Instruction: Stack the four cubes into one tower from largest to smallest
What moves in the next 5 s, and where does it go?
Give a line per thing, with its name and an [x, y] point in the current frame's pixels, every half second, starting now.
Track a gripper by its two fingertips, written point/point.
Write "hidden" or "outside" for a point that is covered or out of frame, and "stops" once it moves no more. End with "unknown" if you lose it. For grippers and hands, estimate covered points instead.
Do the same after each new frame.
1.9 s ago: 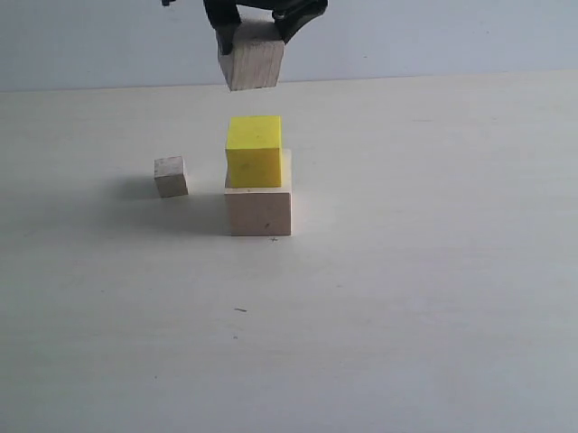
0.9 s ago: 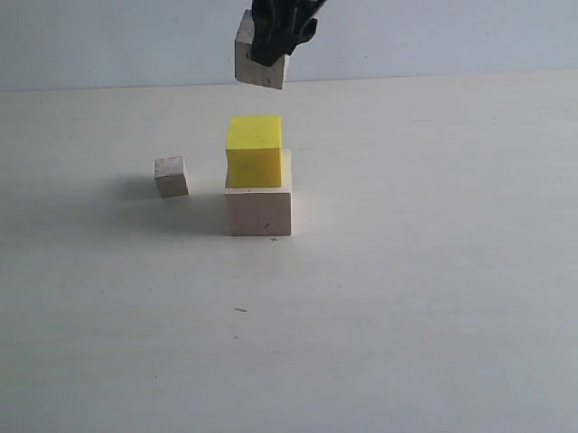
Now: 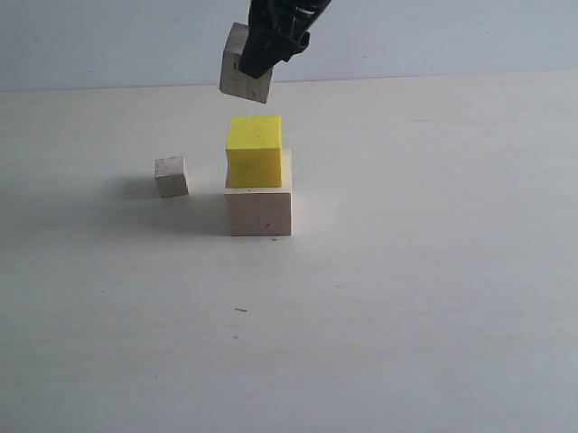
medium wooden cube: [247, 63] [260, 99] [259, 100] [257, 100] [257, 112] [258, 111] [257, 108] stops
robot's right gripper: [245, 73]/[254, 38] [258, 110]/[261, 74] [255, 109]/[258, 74] [256, 111]/[259, 75] [256, 122]/[259, 88] [257, 121]/[260, 87] [256, 119]/[259, 84] [255, 117]/[258, 82] [256, 119]/[259, 84] [255, 117]/[258, 82] [250, 118]/[254, 83]

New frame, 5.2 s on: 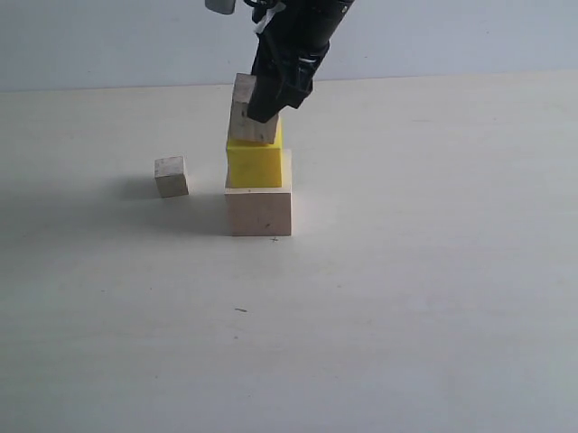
robot's right gripper: [254, 119]/[257, 84] [255, 119]/[259, 84] [254, 123]/[258, 81] [239, 114]/[247, 73] [235, 116]/[244, 76] [233, 129]/[242, 91] [231, 124]/[241, 87] [228, 111]/[240, 70] [234, 28]/[247, 11] outside [421, 70]/[422, 70]

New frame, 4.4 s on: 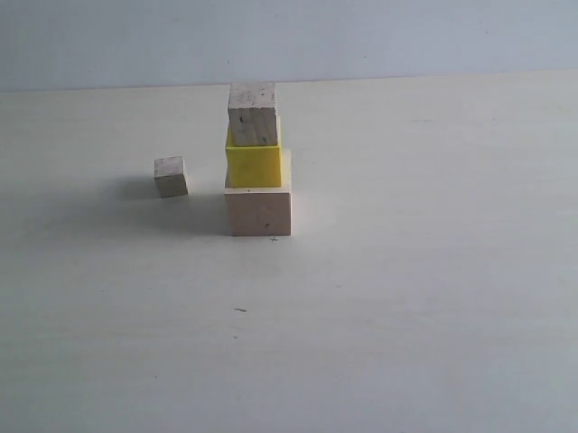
robot's left gripper: outside outside outside outside outside outside [11, 196]/[34, 180] [36, 142]/[82, 115] [92, 134]/[137, 117] [128, 138]/[170, 127] [144, 151]/[184, 139]
robot's right gripper: outside [409, 24]/[409, 24] [449, 90]/[450, 90] [449, 99]/[449, 99] [443, 99]/[444, 99] [443, 118]/[443, 118] [440, 119]/[440, 119] [439, 126]/[439, 126] [436, 131]/[437, 131] [437, 149]/[437, 149] [436, 149]/[437, 149]

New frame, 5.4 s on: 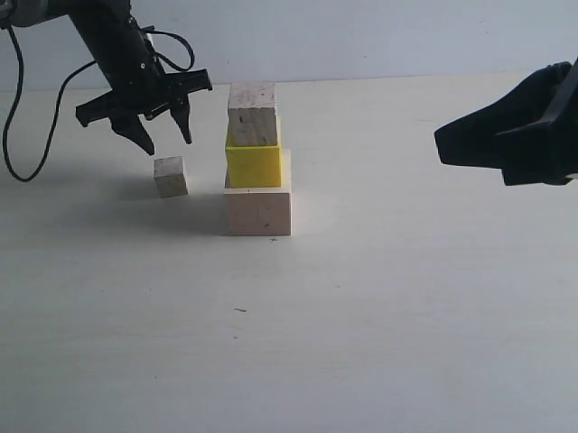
small wooden cube: [171, 177] [171, 177] [171, 177] [171, 177] [171, 177] [171, 177] [171, 177] [171, 177] [171, 177] [171, 177] [142, 121]
robot's left gripper: [153, 151]/[191, 139] [154, 154]/[192, 143] [154, 154]/[192, 144] [149, 157]/[198, 145] [144, 168]/[193, 156] [146, 179]/[195, 167] [148, 186]/[196, 174] [150, 184]/[198, 172] [151, 190]/[198, 179] [152, 185]/[199, 174] [152, 174]/[184, 170]

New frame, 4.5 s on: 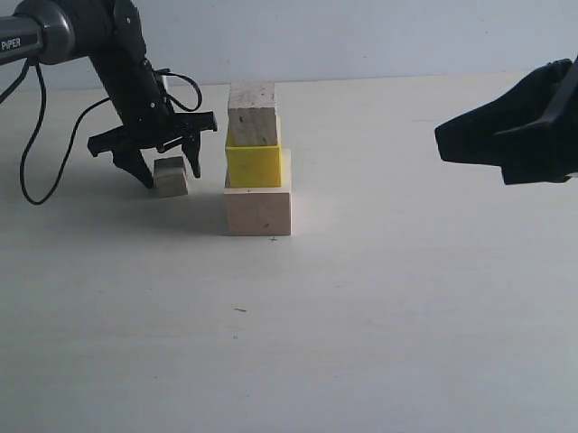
small wooden cube: [171, 177] [142, 121] [136, 78] [156, 41] [185, 23] [224, 36] [232, 30] [241, 46] [247, 52] [254, 58] [254, 65]
robot's left gripper: [152, 185]/[199, 174] [152, 174]/[184, 170] [109, 96]/[140, 91] [174, 7]/[184, 6] [196, 1]/[205, 8] [240, 16]/[246, 39] [247, 17]/[253, 41] [265, 30]/[271, 57] [268, 35]/[274, 60] [268, 39]/[274, 65] [270, 45]/[275, 70]
robot's right gripper: [437, 146]/[437, 146] [437, 148]/[437, 148] [437, 148]/[437, 148] [437, 148]/[437, 148] [437, 148]/[437, 148] [437, 147]/[437, 147] [436, 124]/[437, 124] stops

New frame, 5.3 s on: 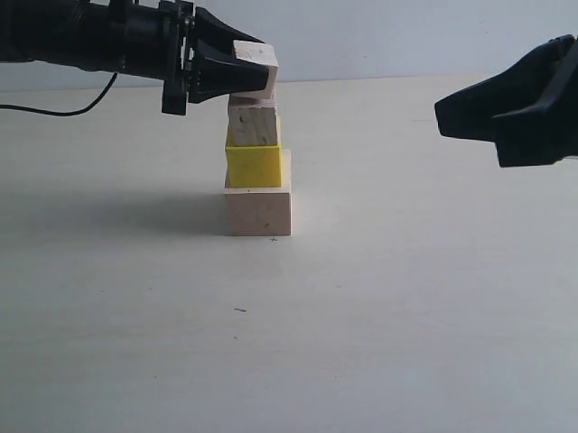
small wooden cube: [255, 69] [255, 71] [255, 71] [255, 72] [252, 79] stops
robot's left gripper: [269, 53]/[274, 79] [269, 55]/[273, 81] [269, 55]/[273, 81] [269, 56]/[273, 82] [269, 47]/[275, 84] [268, 52]/[274, 90] [240, 53]/[245, 87] [240, 53]/[245, 87] [255, 57]/[260, 93] [260, 62]/[263, 90] [260, 62]/[263, 89]

